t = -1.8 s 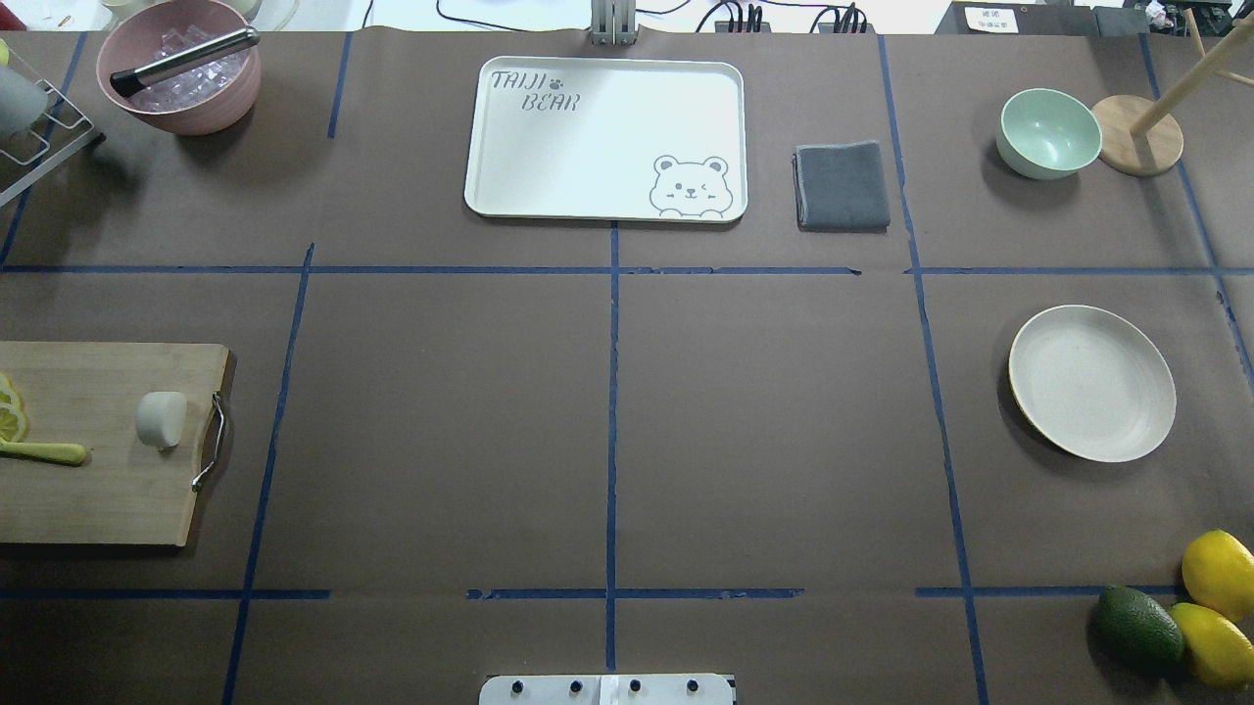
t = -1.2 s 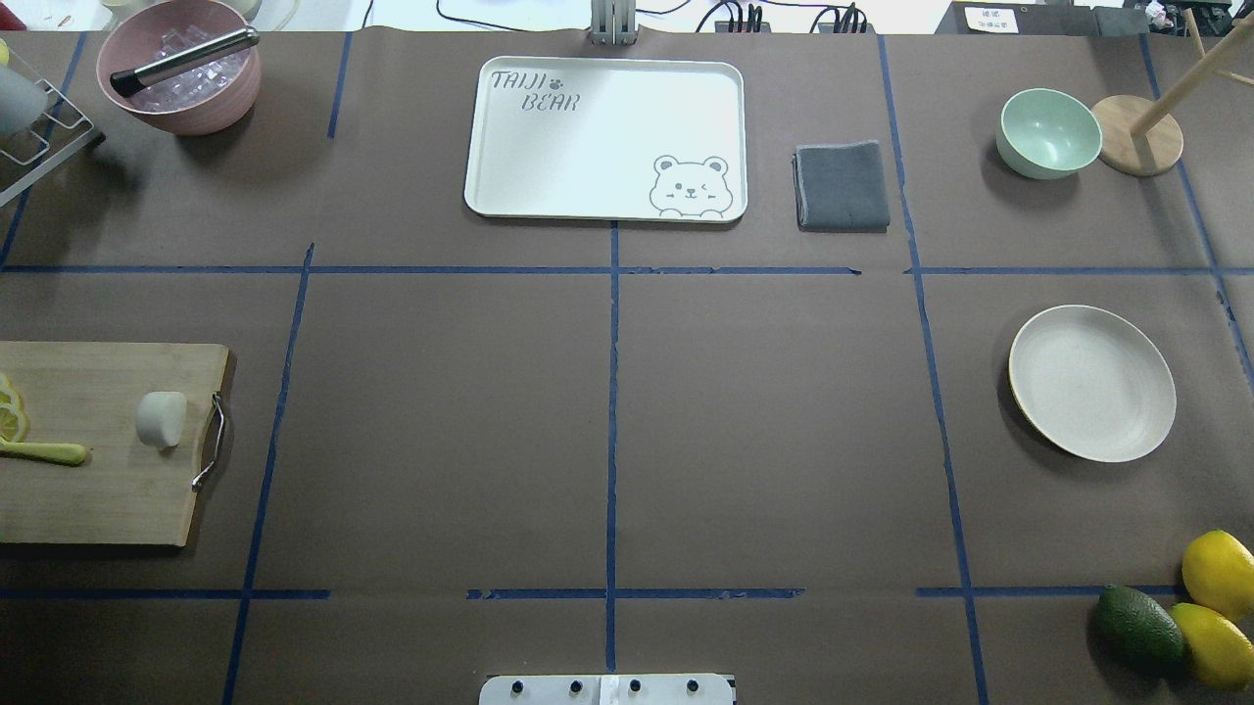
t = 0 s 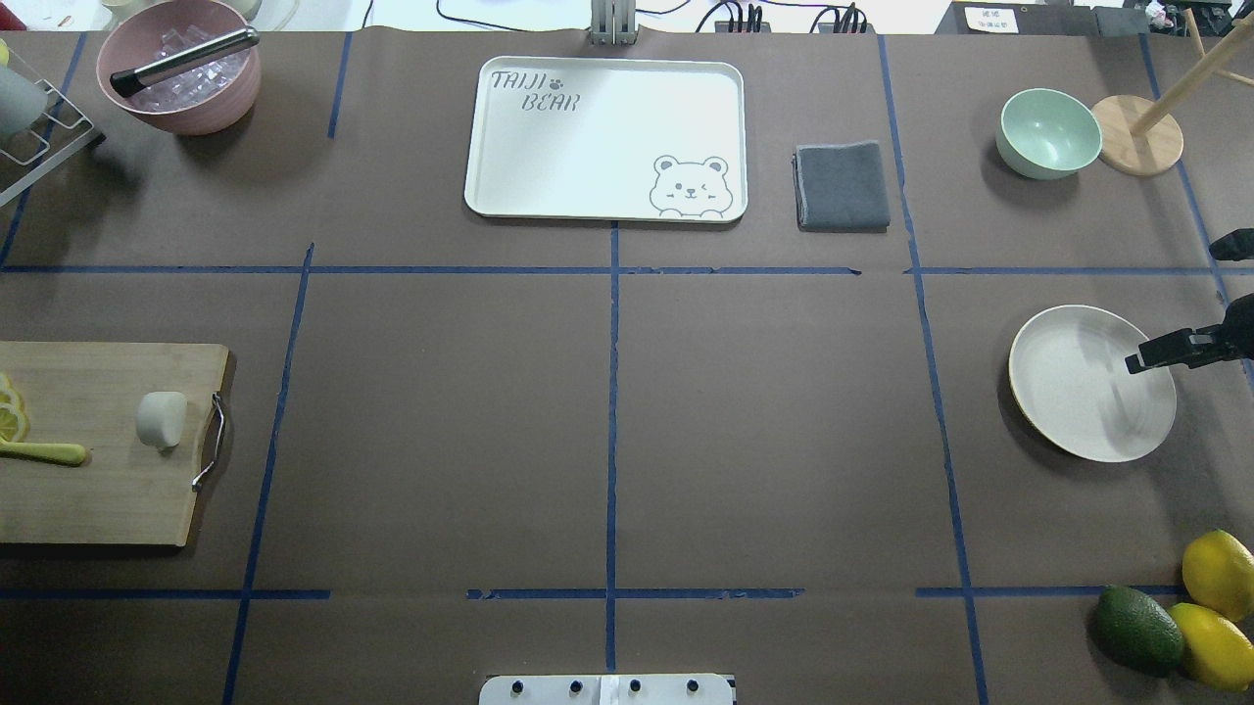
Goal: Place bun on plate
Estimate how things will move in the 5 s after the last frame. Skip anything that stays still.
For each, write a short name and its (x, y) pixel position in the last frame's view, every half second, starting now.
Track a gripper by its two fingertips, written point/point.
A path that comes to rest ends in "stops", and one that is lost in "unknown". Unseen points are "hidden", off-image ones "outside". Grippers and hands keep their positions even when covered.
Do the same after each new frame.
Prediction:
round white plate: (1091, 382) (1077, 378) (1064, 374) (932, 320) (759, 296) (652, 329) (611, 356) (598, 368) stops
robot's right gripper: (1129, 367)/(1184, 362) (1136, 376)/(1160, 374) (1116, 353)/(1119, 353) (1001, 281)/(1003, 281) (815, 279)/(818, 279) (706, 342)/(709, 342) (676, 367)/(680, 367) (661, 351)/(703, 360) (754, 273)/(825, 280) (939, 192)/(1013, 183) (1197, 178)/outside

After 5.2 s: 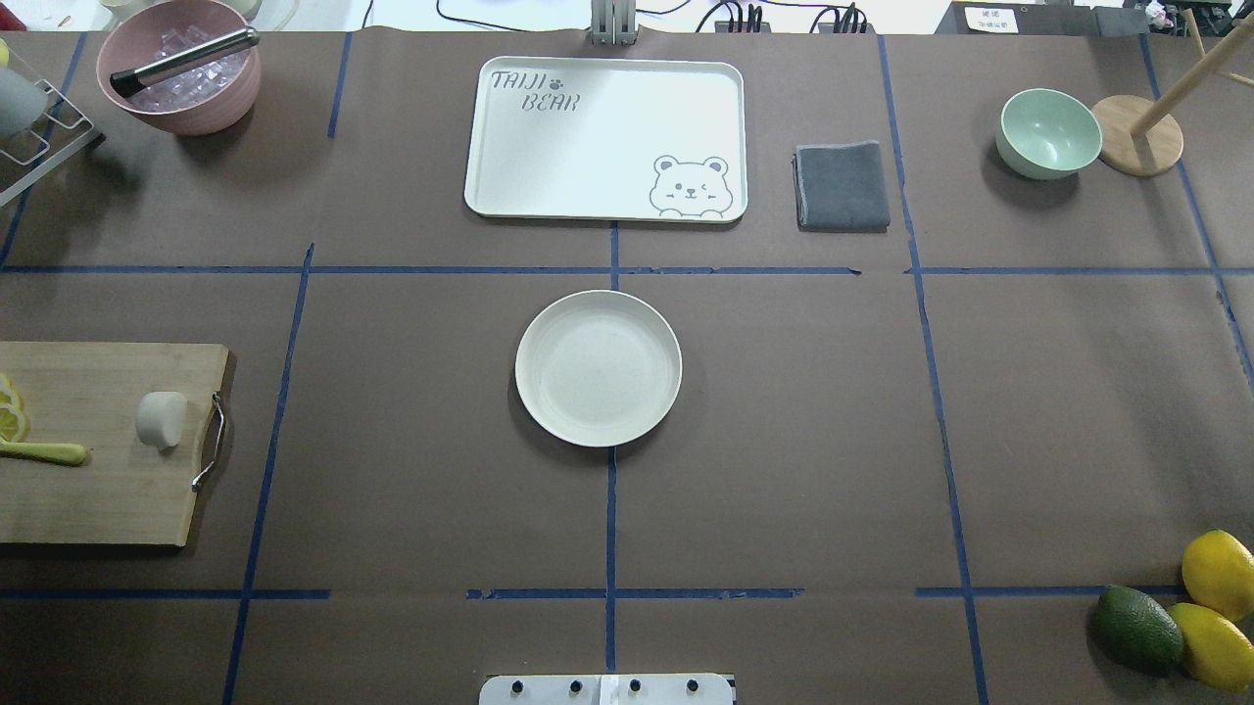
small white bun: (161, 417) (161, 417) (161, 417) (161, 417) (161, 417) (161, 417) (161, 417) (178, 412) (296, 378) (414, 344) (547, 358)
robot's left gripper: outside outside outside outside (63, 343)/(138, 351) (114, 395)/(189, 401) (127, 410)/(185, 416) (160, 410)/(175, 411) (236, 365)/(244, 366) (419, 324)/(430, 324) (583, 347)/(597, 345)

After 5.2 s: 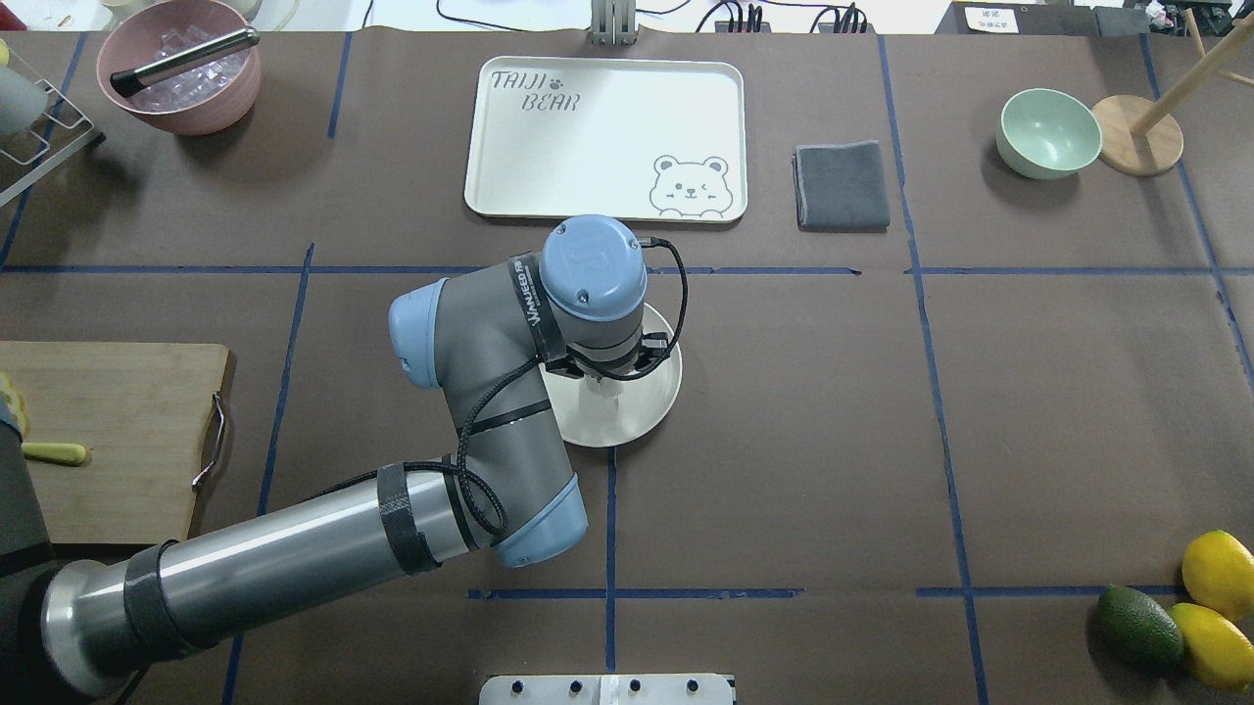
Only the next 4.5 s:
robot's left gripper: (599, 363)/(615, 361) (584, 373)/(638, 368) (529, 338)/(604, 336) (274, 255)/(355, 275) outside outside outside outside outside outside

